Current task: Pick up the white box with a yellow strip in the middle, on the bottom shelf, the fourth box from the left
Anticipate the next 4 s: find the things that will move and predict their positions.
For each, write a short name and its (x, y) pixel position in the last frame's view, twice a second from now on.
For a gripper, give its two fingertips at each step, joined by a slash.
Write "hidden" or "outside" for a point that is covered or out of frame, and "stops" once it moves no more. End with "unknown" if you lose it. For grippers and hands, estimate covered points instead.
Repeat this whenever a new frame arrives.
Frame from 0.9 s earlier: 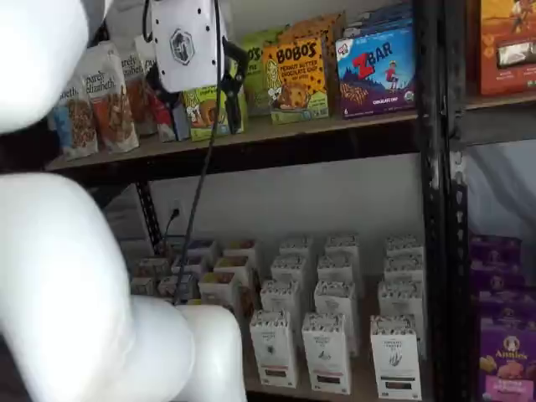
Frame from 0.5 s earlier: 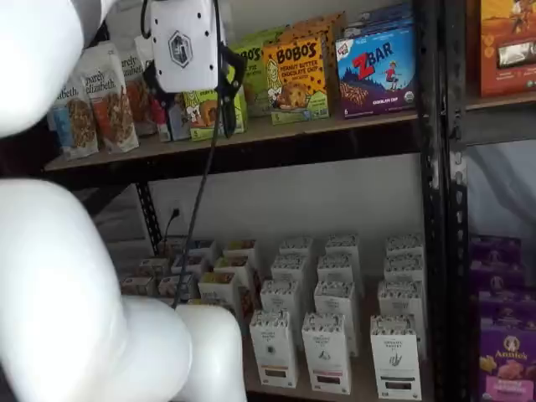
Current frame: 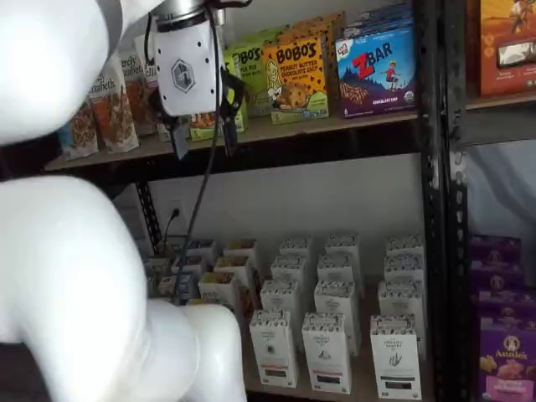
black two-finger gripper with white body: (180, 160)/(230, 156) (193, 188)/(242, 183) (201, 212)/(245, 209) (208, 236)/(249, 235) (216, 260)/(254, 259) (222, 278)/(257, 278) (225, 292)/(259, 293) (230, 303)/(263, 303) (234, 312)/(267, 313)

